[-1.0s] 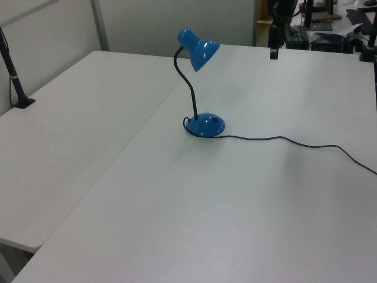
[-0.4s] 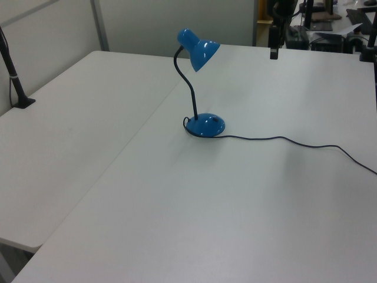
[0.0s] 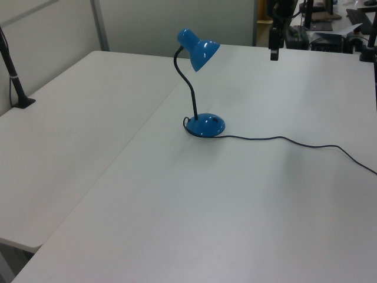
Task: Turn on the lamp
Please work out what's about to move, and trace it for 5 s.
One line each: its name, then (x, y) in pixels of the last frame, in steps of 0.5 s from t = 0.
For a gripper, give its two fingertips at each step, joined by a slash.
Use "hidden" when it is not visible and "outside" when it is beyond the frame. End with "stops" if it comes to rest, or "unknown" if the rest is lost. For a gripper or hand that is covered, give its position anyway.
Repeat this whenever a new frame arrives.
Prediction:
gripper: (280, 48)/(275, 59) (277, 57)/(277, 58) (265, 70)/(265, 70) (249, 96)/(249, 96) (234, 109)/(233, 109) (220, 114)/(219, 114) (215, 117)/(215, 117) (214, 117)/(214, 117) stops

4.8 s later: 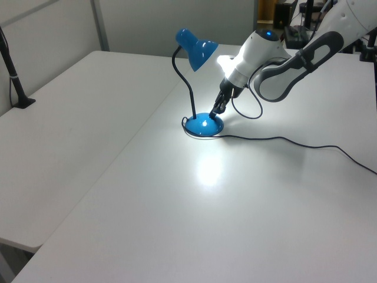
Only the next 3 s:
gripper: (212, 116)/(212, 116) (214, 116)/(214, 116) (238, 112)/(238, 113) (264, 95)/(264, 95) (280, 71)/(280, 72) (282, 54)/(281, 62) (283, 46)/(280, 60)

